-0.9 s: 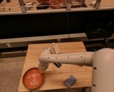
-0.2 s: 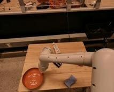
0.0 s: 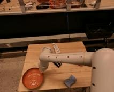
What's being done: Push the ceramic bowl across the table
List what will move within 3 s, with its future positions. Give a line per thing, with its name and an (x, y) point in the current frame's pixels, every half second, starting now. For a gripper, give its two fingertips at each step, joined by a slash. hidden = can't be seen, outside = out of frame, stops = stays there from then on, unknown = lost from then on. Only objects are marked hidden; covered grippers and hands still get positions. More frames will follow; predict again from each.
orange ceramic bowl: (33, 78) (33, 79) (34, 79) (36, 78) (39, 76) (42, 71) (45, 69)
robot's right gripper: (41, 73)/(40, 72) (41, 73)/(40, 72) (41, 72)/(40, 72) (43, 71)/(43, 70) (45, 69)/(45, 69) (50, 67)/(49, 66) (53, 67)/(52, 66)

